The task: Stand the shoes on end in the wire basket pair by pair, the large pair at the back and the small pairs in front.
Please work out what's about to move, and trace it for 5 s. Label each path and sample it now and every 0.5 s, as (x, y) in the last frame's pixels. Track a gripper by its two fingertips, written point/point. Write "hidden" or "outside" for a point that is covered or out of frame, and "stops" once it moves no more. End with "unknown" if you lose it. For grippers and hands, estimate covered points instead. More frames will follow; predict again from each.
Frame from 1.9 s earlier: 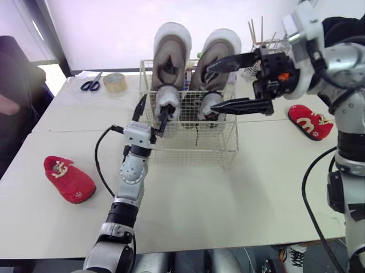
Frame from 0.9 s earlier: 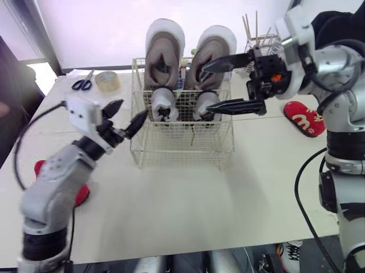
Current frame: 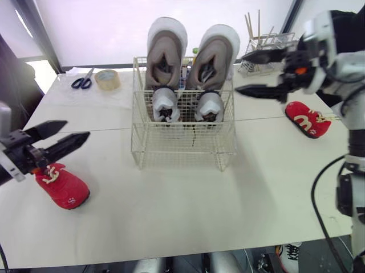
small red shoe: (308, 120) (305, 118) (301, 116) (301, 116) (301, 116) (300, 116) (297, 115) (288, 68) (242, 18) (182, 37) (161, 65)
small red shoe: (63, 185) (60, 187) (58, 189) stops
small grey and white sneaker: (166, 110) (163, 110) (160, 110) stops
left gripper: (67, 122)/(90, 133) (103, 122)/(122, 137) (139, 122)/(153, 142) (138, 123)/(155, 143) (136, 119)/(154, 138) (132, 117)/(151, 136) (128, 117)/(149, 135) (131, 96)/(151, 113) (131, 73)/(145, 85) (124, 63)/(138, 73) (121, 62)/(133, 68)
right gripper: (241, 58)/(234, 89) (273, 84)/(264, 103) (305, 109)/(294, 117) (308, 109)/(298, 119) (310, 110)/(301, 121) (305, 111)/(296, 124) (303, 112)/(298, 125) (308, 75)/(304, 83) (285, 20)/(281, 26) (236, 26)/(233, 35) (212, 48)/(211, 60)

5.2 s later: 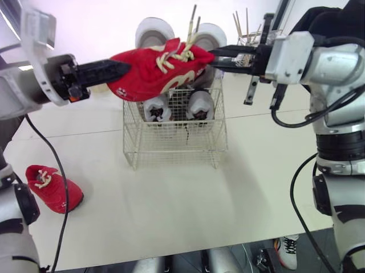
small red shoe: (160, 69) (164, 55) (168, 41) (170, 37) (173, 41) (191, 76) (203, 116) (203, 131) stops
left gripper: (121, 63)/(131, 67) (126, 58)/(135, 59) (131, 53)/(140, 51) (136, 52)/(144, 49) (139, 61)/(147, 58) (124, 91)/(137, 97) (108, 106)/(125, 118) (104, 103)/(122, 116) (87, 112)/(108, 123) (44, 136)/(55, 143) (23, 163)/(27, 167)
right gripper: (209, 52)/(209, 64) (209, 44)/(207, 52) (210, 36)/(206, 40) (197, 21)/(190, 22) (188, 21)/(181, 25) (201, 60)/(198, 73) (209, 100)/(210, 118) (208, 113)/(208, 142) (216, 95)/(218, 132) (186, 85)/(203, 131) (163, 90)/(187, 140)

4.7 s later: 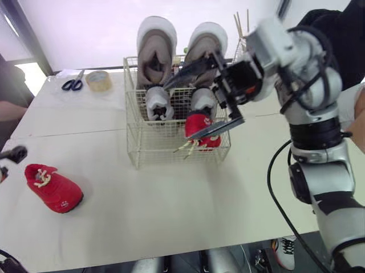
small red shoe: (54, 189) (54, 189) (54, 189) (32, 166) (60, 58) (127, 93) (149, 107) (159, 119) (160, 126) (161, 132) (149, 134)
left gripper: (23, 148)/(27, 152) (23, 172)/(27, 177) (33, 175)/(42, 180) (11, 151)/(23, 160) (20, 31)/(32, 29) (105, 69)/(117, 72) (139, 80)/(147, 92) (151, 100)/(158, 112) (139, 104)/(160, 121) (127, 108)/(161, 130) (113, 117)/(143, 136)
right gripper: (163, 87)/(188, 139) (164, 93)/(186, 140) (168, 87)/(189, 136) (179, 84)/(193, 130) (206, 75)/(208, 115) (208, 71)/(209, 110) (210, 72)/(210, 111) (216, 75)/(214, 113) (216, 74)/(214, 112) (216, 73)/(214, 112) (217, 76)/(215, 114)

